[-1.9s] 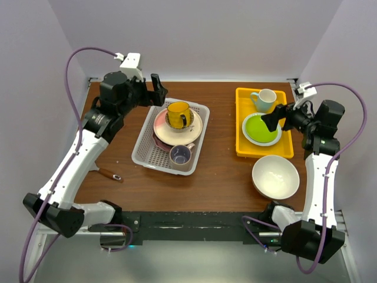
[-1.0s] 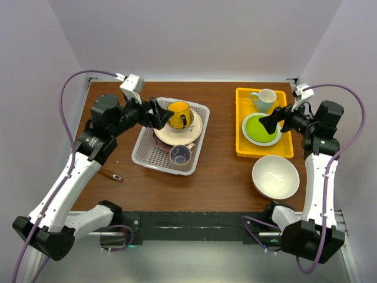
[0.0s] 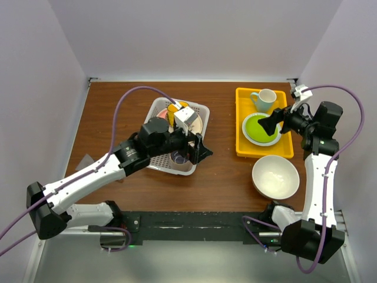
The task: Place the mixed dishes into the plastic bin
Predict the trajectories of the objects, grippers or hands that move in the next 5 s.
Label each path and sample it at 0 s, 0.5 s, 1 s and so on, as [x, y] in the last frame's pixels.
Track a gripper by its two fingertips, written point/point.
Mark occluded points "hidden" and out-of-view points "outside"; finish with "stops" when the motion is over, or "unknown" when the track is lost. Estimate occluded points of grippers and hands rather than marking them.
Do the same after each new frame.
robot's left gripper: [198, 138]/[212, 152] [213, 153]/[226, 168] [220, 160]/[234, 173] [222, 162]/[236, 174] [223, 163]/[237, 175] [224, 166]/[238, 178] [223, 166]/[238, 178] [223, 168]/[237, 180] [225, 170]/[239, 181] [227, 170]/[242, 180] [237, 166]/[255, 172]

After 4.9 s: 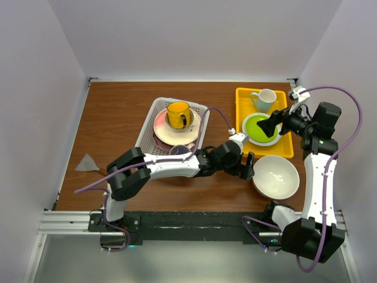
large white bowl: [276, 177] [276, 177] [266, 181] [244, 189] [227, 195] [221, 191] [212, 178] [198, 161] [178, 143] [155, 125] [151, 134]
robot's left gripper: [236, 167]/[253, 174] [242, 169]/[258, 173] [249, 171]/[250, 172] [224, 175]/[225, 176] [212, 176]/[213, 176] [210, 168]/[211, 169] [200, 155]/[201, 156] [185, 143]/[186, 144] [164, 125]/[165, 126] [130, 120]/[131, 120] [127, 138]/[128, 138]

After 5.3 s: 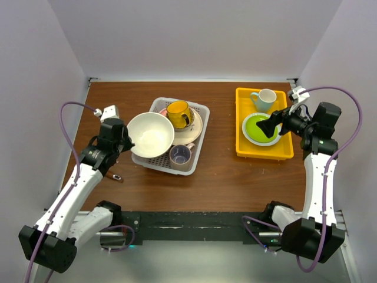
large white bowl: [150, 135] [149, 140] [149, 143] stops
robot's left gripper: [128, 139]/[130, 139] [127, 144]/[128, 143] [127, 147]/[128, 147] [125, 145]/[129, 143] [120, 142]/[135, 133] [118, 141]/[136, 131] [116, 136]/[135, 126] [116, 129]/[137, 123] [116, 123]/[138, 121] [116, 119]/[139, 119] [114, 117]/[137, 117]

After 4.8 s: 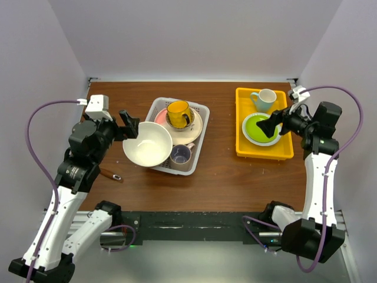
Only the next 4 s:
robot's right gripper: [258, 122]/[274, 113] [262, 116]/[280, 107] [265, 111]/[285, 105] [266, 111]/[286, 104] [267, 109]/[288, 103] stops

